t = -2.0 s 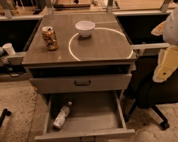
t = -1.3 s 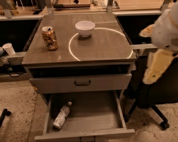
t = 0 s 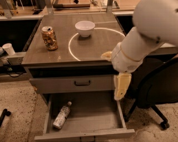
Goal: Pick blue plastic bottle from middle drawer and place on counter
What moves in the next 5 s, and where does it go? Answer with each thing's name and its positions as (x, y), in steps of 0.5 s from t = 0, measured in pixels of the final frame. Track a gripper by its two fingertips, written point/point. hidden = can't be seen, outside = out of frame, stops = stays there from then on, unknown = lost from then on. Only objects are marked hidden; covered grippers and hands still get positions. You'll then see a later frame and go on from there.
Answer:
robot gripper with yellow fingers: (102, 57)/(117, 99) (87, 71)/(111, 108) (83, 77)/(109, 112) (76, 83)/(107, 110) (72, 88)/(106, 109) (70, 90)/(105, 108) (66, 94)/(101, 106) (64, 96)/(98, 107) (64, 99)/(97, 108) (65, 100)/(96, 110) (65, 100)/(95, 111)

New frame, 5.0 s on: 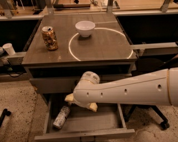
robot gripper with yellow fingers: (65, 100)/(95, 111) (66, 99)/(93, 113) (64, 99)/(89, 114) (61, 99)/(86, 114) (59, 99)/(83, 113) (59, 99)/(83, 113) (60, 99)/(84, 114) (60, 100)/(83, 115) (61, 102)/(80, 116) (61, 103)/(77, 115) (60, 106)/(74, 117)

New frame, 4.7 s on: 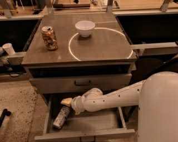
clear plastic bottle: (62, 116) (62, 116) (62, 116) (62, 116) (61, 116) (60, 115) (59, 115) (58, 116) (57, 120) (57, 121) (61, 115)
robot gripper with yellow fingers: (61, 103)/(76, 114) (60, 107)/(72, 118) (57, 111)/(69, 121) (53, 114)/(66, 124) (52, 116)/(63, 124) (52, 117)/(61, 124) (51, 117)/(61, 123) (50, 119)/(60, 125) (49, 124)/(59, 130) (50, 125)/(60, 132) (54, 120)/(64, 127)

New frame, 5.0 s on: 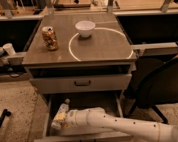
clear plastic bottle: (61, 115) (59, 111) (58, 107) (57, 103) (52, 97) (50, 87) (54, 77) (57, 70) (62, 62) (71, 48) (87, 32)
robot gripper with yellow fingers: (54, 120)/(64, 127) (52, 118)/(63, 124) (50, 116)/(61, 121) (48, 114)/(59, 119) (40, 111)/(55, 115) (34, 101)/(54, 108) (36, 88)/(57, 99) (40, 79)/(60, 92) (47, 71)/(65, 82) (58, 53)/(74, 67) (75, 33)/(89, 51)

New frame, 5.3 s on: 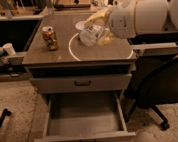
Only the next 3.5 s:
clear plastic bottle: (96, 27) (96, 29) (98, 29) (99, 29) (99, 31) (100, 35) (102, 38) (98, 37)
robot gripper with yellow fingers: (85, 25)/(98, 44) (85, 27)/(97, 45) (87, 28)/(98, 45) (88, 27)/(98, 44) (89, 29)/(99, 45) (91, 32)/(101, 48) (92, 35)/(101, 50) (88, 33)/(96, 49)

